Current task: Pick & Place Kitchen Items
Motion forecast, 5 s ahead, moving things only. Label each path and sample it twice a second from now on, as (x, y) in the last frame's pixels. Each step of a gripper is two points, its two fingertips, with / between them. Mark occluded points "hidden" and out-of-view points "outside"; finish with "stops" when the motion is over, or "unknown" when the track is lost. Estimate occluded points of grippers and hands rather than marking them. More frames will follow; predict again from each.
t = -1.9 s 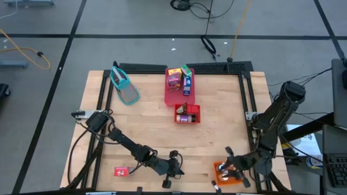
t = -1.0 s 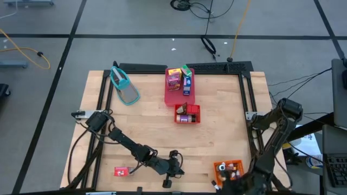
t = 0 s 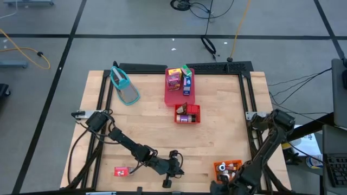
orange basket: (229, 172) (229, 172) (231, 172) (234, 172) (236, 171) (236, 171) (236, 170) (238, 170) (239, 169) stops
robot's right gripper: outside outside (211, 191)/(211, 188) (213, 185)/(213, 182) (216, 186)/(216, 183) (216, 186)/(216, 182) (215, 187)/(215, 182) (215, 186)/(216, 181) (214, 184)/(214, 181) (212, 186)/(212, 182) (222, 181)/(222, 181)

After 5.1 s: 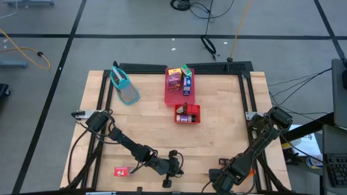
robot's right gripper: (222, 182)/(222, 182) (223, 182)/(223, 182) (226, 180)/(226, 180) (223, 177)/(223, 177) (222, 180)/(222, 180) (218, 183)/(218, 181) (219, 183)/(219, 178) (217, 178)/(217, 173) (218, 174)/(218, 169) (219, 171)/(219, 169) (219, 171)/(219, 169)

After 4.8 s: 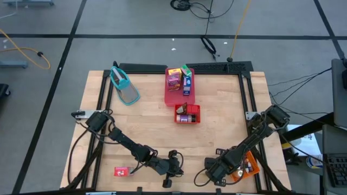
small black and white bottle: hidden hidden hidden hidden hidden (231, 163) (226, 161) stops
orange basket: (242, 166) (242, 166) (242, 166) (242, 166) (242, 166) (241, 166) (237, 166) (235, 165) stops
robot's right gripper: (218, 172)/(218, 170) (221, 168)/(221, 166) (234, 159)/(235, 157) (242, 159)/(243, 157) (244, 164)/(245, 162) (236, 171)/(237, 169) (231, 169)/(232, 167) (228, 168)/(228, 166) (230, 168)/(230, 166) (231, 170)/(232, 167) (232, 166)/(233, 163)

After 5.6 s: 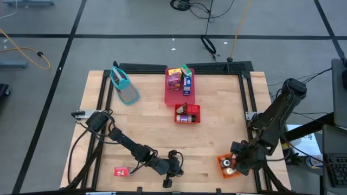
robot's left gripper: (183, 173)/(183, 174) (183, 173)/(183, 174) (182, 168)/(182, 170) (159, 167)/(159, 169) (144, 180)/(143, 186) (144, 179)/(143, 188) (131, 167)/(132, 175) (119, 164)/(121, 171) (115, 163)/(117, 170) (118, 166)/(120, 173) (121, 171)/(121, 173)
robot's right gripper: (235, 167)/(236, 161) (230, 154)/(229, 148) (224, 145)/(222, 137) (222, 141)/(222, 133) stops

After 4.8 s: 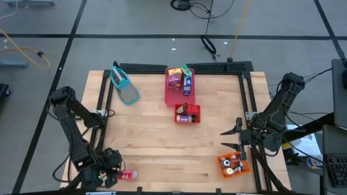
small pink-red box: (127, 175) (130, 177) (133, 171) (147, 147) (160, 124) (168, 102) (173, 93) stops
robot's left gripper: (120, 167)/(121, 172) (124, 173)/(124, 173) (129, 170)/(129, 170) (140, 151)/(140, 151) (154, 125)/(154, 125) (161, 100)/(161, 100) (167, 94)/(167, 94) (171, 96)/(171, 96) (169, 95)/(173, 97) (161, 98)/(165, 102) (155, 111)/(156, 116)
robot's right gripper: (221, 143)/(220, 135) (221, 143)/(220, 135) (221, 143)/(220, 135) (221, 143)/(220, 135) (221, 143)/(220, 135) (221, 143)/(220, 135) (221, 143)/(220, 135) (221, 143)/(220, 135) (221, 143)/(220, 135) (223, 137)/(223, 129) (231, 129)/(229, 121)

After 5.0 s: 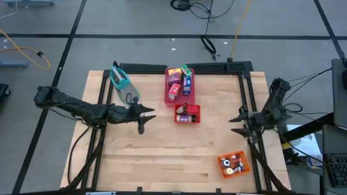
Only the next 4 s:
robot's left gripper: (155, 111)/(156, 116) (150, 111)/(151, 117) (146, 109)/(147, 114) (143, 111)/(144, 115) (140, 116)/(141, 121) stops
robot's right gripper: (231, 129)/(229, 121) (232, 132)/(229, 125) (225, 120)/(224, 113) (220, 114)/(220, 107) (220, 115)/(220, 108) (216, 117)/(216, 110) stops

